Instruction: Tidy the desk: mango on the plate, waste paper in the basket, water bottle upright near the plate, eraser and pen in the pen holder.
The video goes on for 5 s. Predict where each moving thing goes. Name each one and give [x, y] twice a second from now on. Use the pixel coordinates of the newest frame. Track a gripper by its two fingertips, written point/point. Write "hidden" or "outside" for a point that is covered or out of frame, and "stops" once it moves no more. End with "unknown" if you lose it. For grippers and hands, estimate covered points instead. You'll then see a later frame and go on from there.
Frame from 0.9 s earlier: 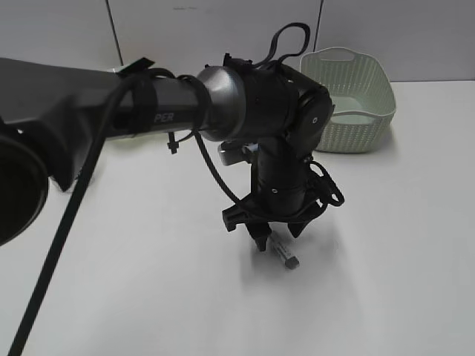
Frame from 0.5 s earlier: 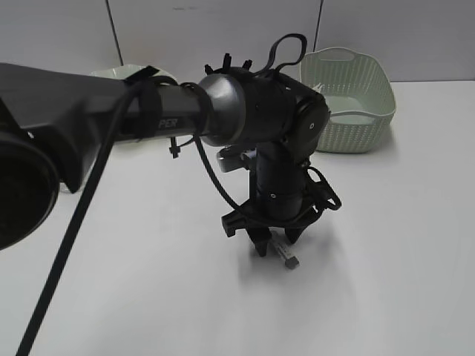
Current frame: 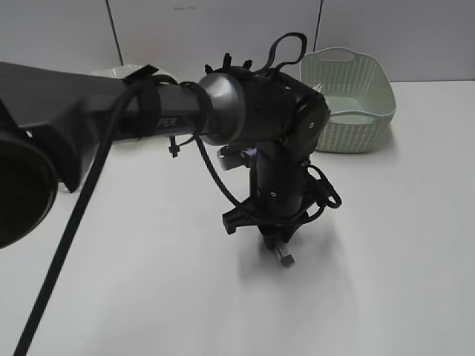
grey and white eraser: [281, 249] [252, 120] [233, 57] [229, 65] [231, 78] hidden hidden hidden hidden hidden hidden
robot's left gripper: [272, 244]/[282, 240] [248, 114]/[258, 110] [230, 14]/[240, 11] [228, 41]/[238, 41] [230, 56]/[238, 56] [215, 51]/[249, 51] outside outside outside outside outside

